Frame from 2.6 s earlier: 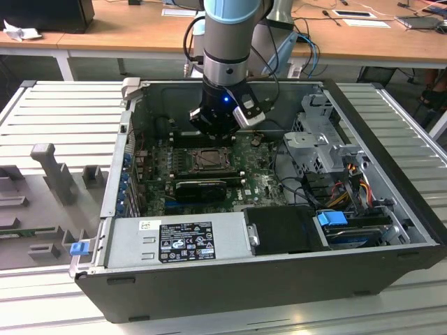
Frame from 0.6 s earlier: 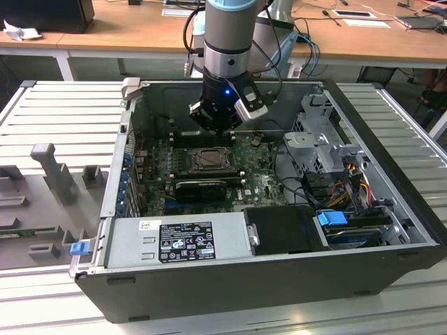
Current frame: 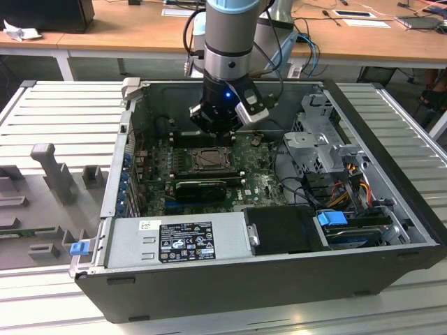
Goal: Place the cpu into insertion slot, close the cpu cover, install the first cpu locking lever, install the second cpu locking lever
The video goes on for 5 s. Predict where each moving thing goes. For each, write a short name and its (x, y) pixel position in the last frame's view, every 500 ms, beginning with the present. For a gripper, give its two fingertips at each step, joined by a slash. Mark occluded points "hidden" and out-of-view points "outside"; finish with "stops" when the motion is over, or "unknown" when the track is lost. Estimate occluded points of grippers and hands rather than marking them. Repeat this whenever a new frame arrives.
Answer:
gripper: (219, 144)/(219, 144) (219, 145)/(219, 145) (219, 146)/(219, 146) (220, 142)/(219, 142) (220, 142)/(219, 143) (220, 145)/(220, 145) (220, 153)/(220, 153) (221, 158)/(220, 158) (220, 161)/(220, 161) (215, 164)/(215, 164) (207, 165)/(207, 165)

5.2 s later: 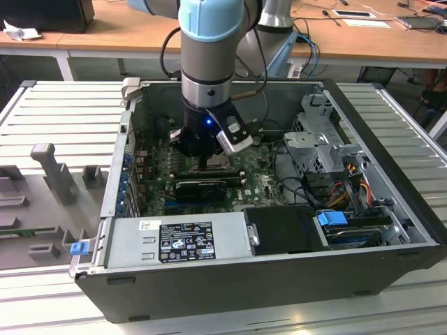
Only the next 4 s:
gripper: (203, 167)/(203, 167) (201, 170)/(200, 170) (200, 171)/(199, 171) (198, 171)/(197, 171) (194, 172)/(194, 172) (194, 171)/(193, 171) (193, 170)/(192, 170) (191, 171)/(191, 171) (191, 163)/(191, 163)

